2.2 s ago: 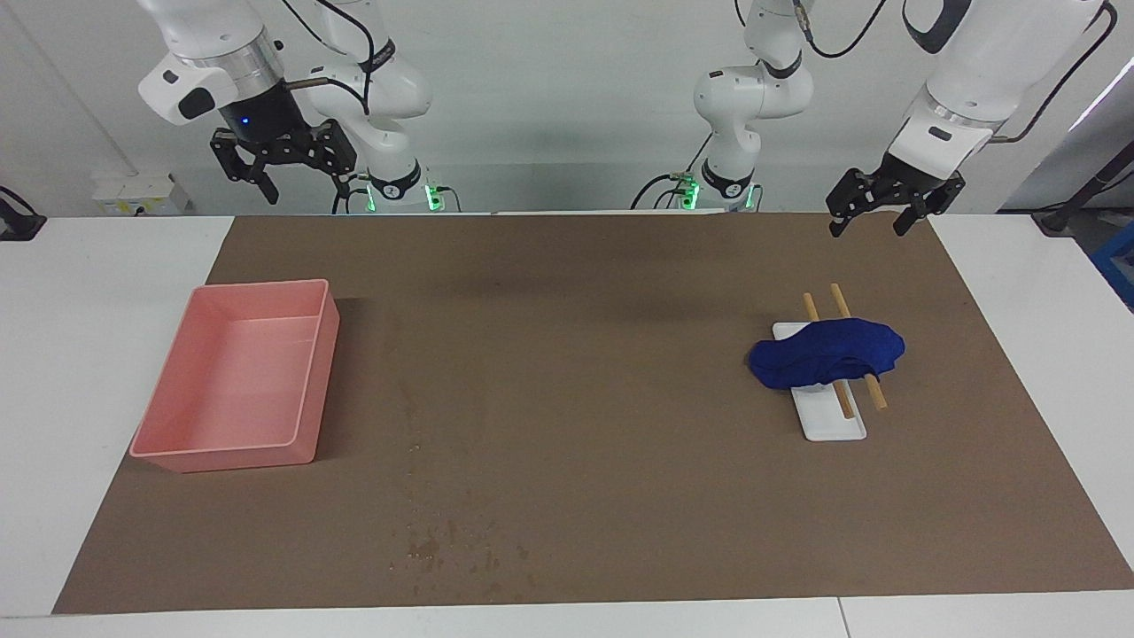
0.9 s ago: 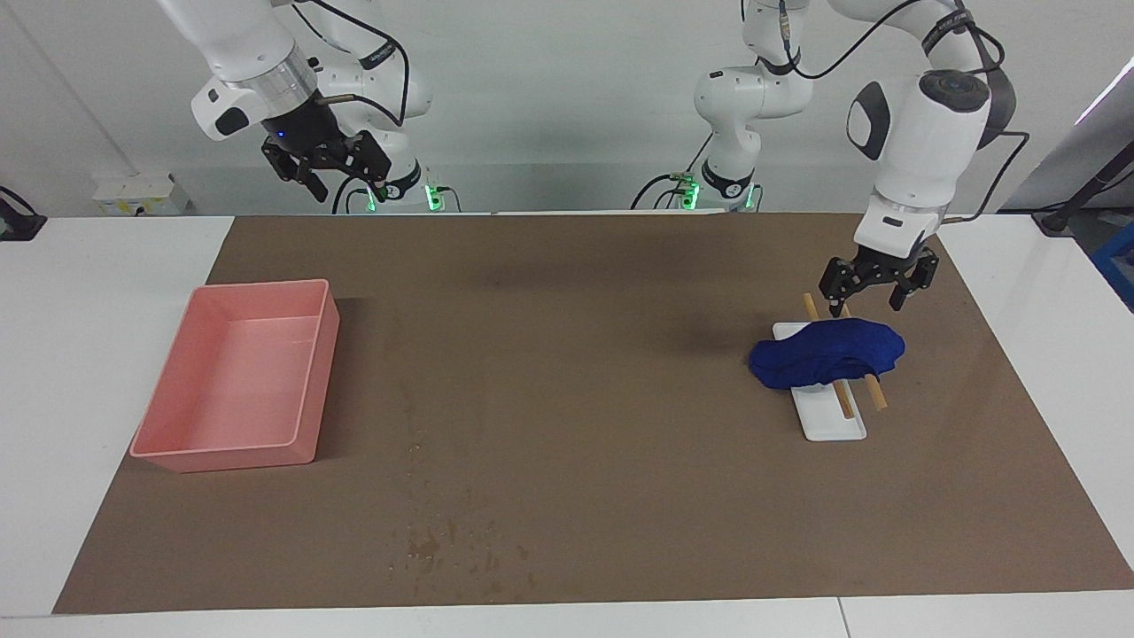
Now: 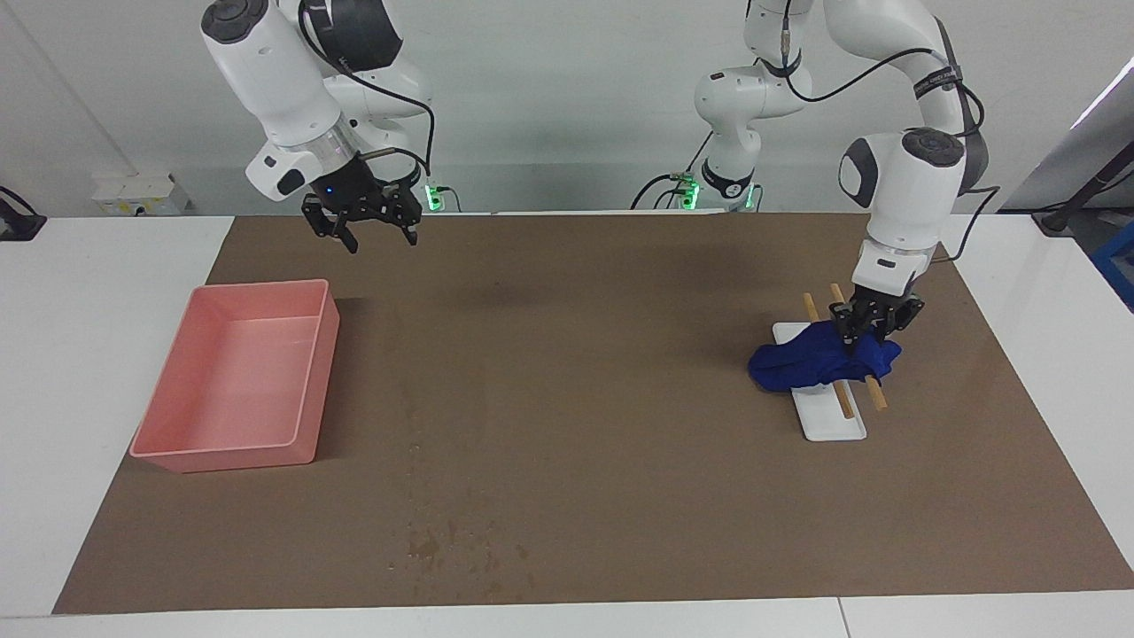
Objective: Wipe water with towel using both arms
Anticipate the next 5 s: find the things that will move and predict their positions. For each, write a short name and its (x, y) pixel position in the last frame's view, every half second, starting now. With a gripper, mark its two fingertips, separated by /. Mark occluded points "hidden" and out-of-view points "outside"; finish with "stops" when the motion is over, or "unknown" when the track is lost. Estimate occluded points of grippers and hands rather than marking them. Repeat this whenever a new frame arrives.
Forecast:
blue towel: (822, 356) (832, 351) (753, 337) (661, 321) (569, 310) (542, 305) (523, 293) (519, 285) (519, 286) (517, 289) (502, 295)
robot's left gripper: (852, 352)/(878, 347) (865, 343)/(881, 339) (795, 324)/(797, 316) (685, 309)/(683, 299) (595, 292)/(591, 283) (566, 286)/(562, 277) (539, 271)/(535, 262) (536, 266)/(532, 257) (537, 266)/(532, 257) (538, 266)/(533, 257) (537, 266)/(526, 244)
robot's right gripper: (358, 249)/(413, 242) (353, 264)/(408, 255) (353, 264)/(408, 255) (355, 264)/(410, 253) (393, 252)/(445, 249) (441, 246)/(473, 257) (510, 257)/(515, 286) (527, 263)/(532, 295) (529, 273)/(536, 296) (536, 285)/(539, 290) (529, 286)/(529, 286)

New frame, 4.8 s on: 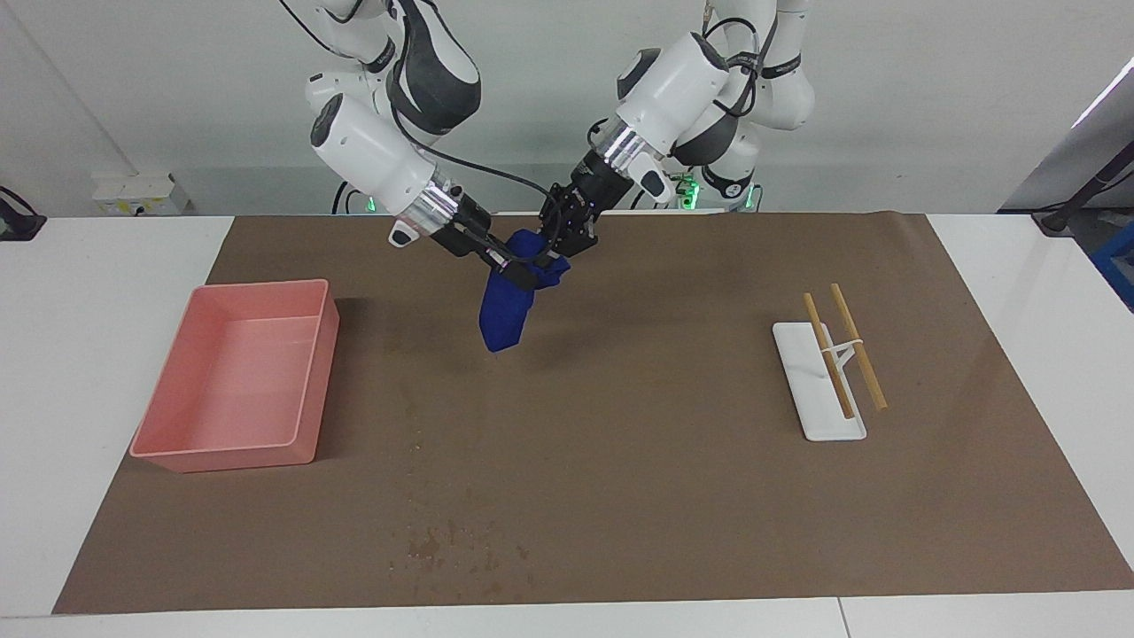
blue towel: (516, 289) (486, 302) (436, 306) (411, 295) (377, 305) (379, 311) (389, 316) (403, 335) (410, 371) (414, 407) (413, 435)
robot's left gripper: (537, 266)/(532, 256) (549, 266)/(530, 232) (597, 290)/(579, 258) (656, 306)/(667, 282) (700, 299)/(744, 284) (775, 272)/(834, 274) (817, 263)/(876, 264) (833, 239)/(895, 241) stops
robot's right gripper: (538, 287)/(538, 288) (504, 285)/(504, 285) (447, 279)/(447, 279) (420, 259)/(420, 259) (370, 280)/(370, 280) (385, 291)/(385, 291) (397, 294)/(397, 294) (413, 322)/(413, 322) (423, 362)/(423, 362) (423, 398)/(423, 398) (419, 442)/(419, 442)

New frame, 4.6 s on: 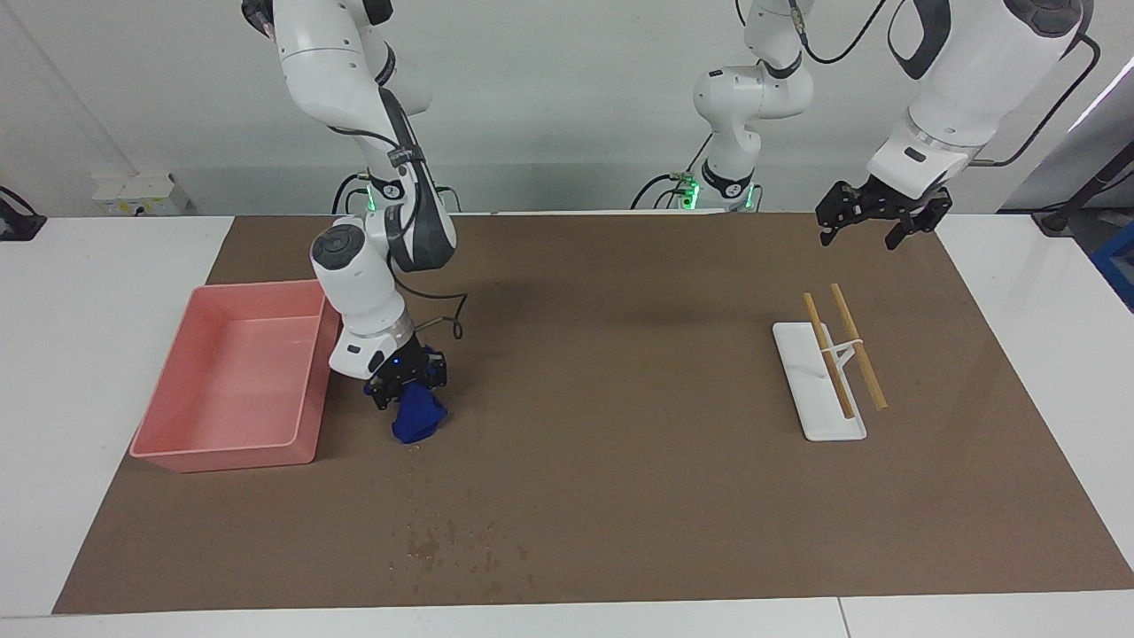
blue towel: (415, 411) (413, 439) (410, 466) (414, 483) (404, 445) (334, 377) (302, 345) (382, 395) (402, 413) (407, 384) (381, 356)
robot's right gripper: (423, 403)/(423, 403) (420, 446)/(420, 446) (421, 469)/(421, 469) (419, 480)/(419, 480) (409, 431)/(409, 431) (328, 347)/(328, 347) (297, 319)/(297, 319) (380, 371)/(380, 371) (402, 395)/(402, 395) (419, 359)/(419, 359) (376, 334)/(376, 334)

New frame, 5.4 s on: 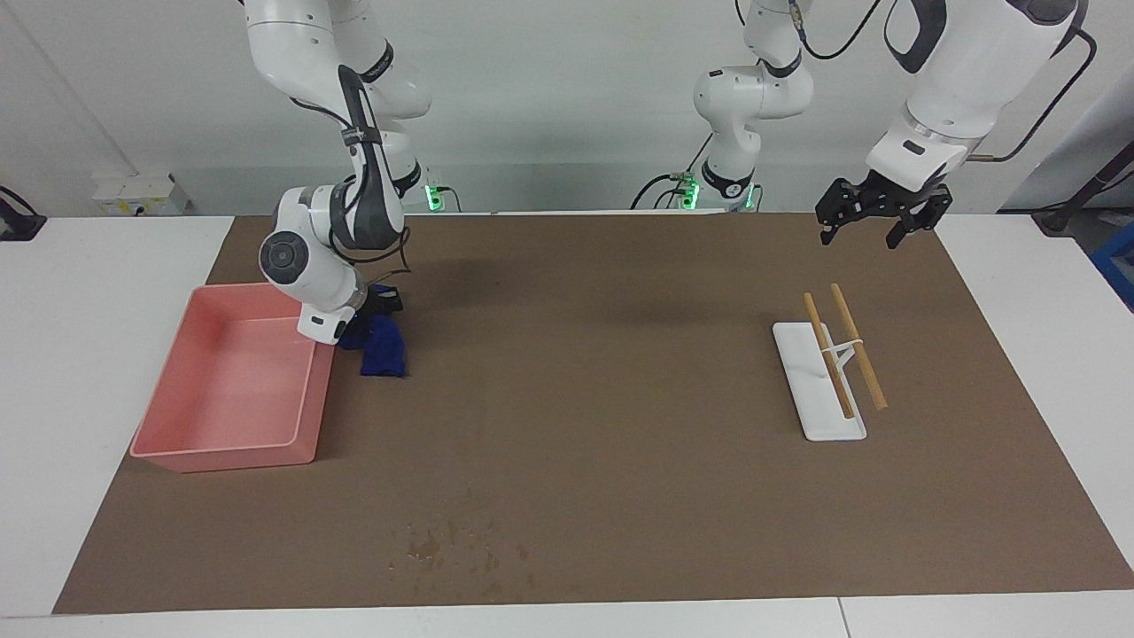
blue towel: (377, 346) (389, 323) (433, 342) (410, 374) (400, 386) (351, 351) (266, 351) (263, 374) (271, 380) stops
robot's right gripper: (385, 319)/(385, 319) (406, 302)/(406, 302) (464, 324)/(464, 324) (430, 353)/(430, 353) (411, 369)/(411, 369) (342, 330)/(342, 330) (259, 332)/(259, 332) (250, 363)/(253, 361) (217, 349)/(264, 320) (225, 231)/(289, 201) (265, 181)/(333, 165)

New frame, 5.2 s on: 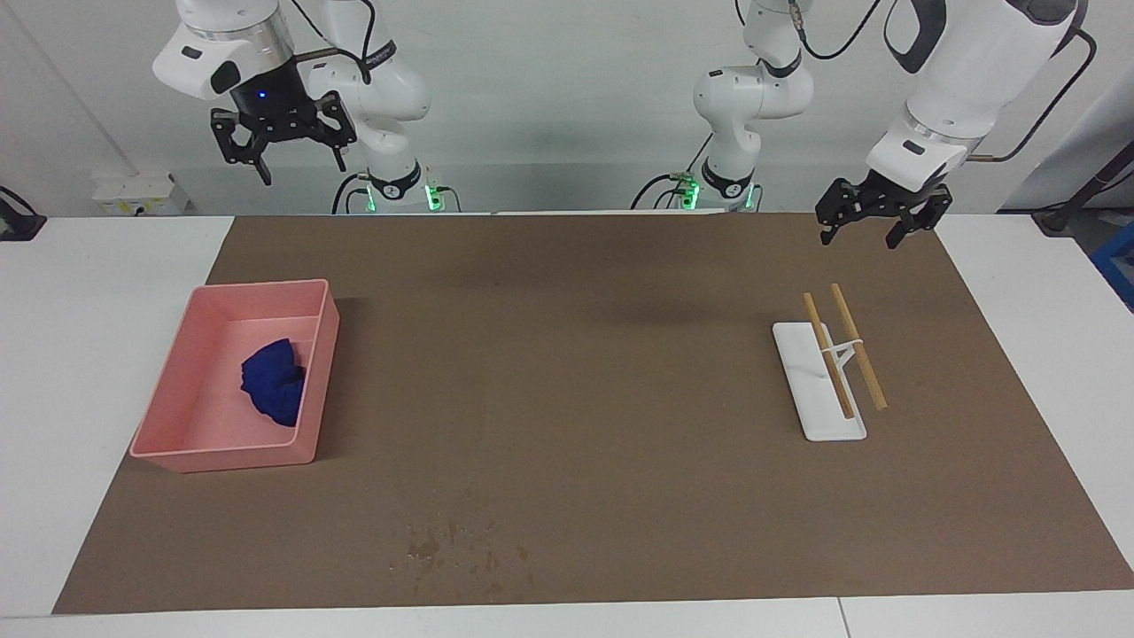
robot's right gripper: (271, 180)/(340, 167) (258, 216)/(328, 201) (266, 222)/(335, 208) (265, 216)/(333, 202) (262, 210)/(330, 196) (261, 211)/(329, 198) (259, 211)/(326, 198) (257, 211)/(324, 199) (234, 222)/(304, 212) (223, 222)/(293, 214) (209, 225)/(280, 219)

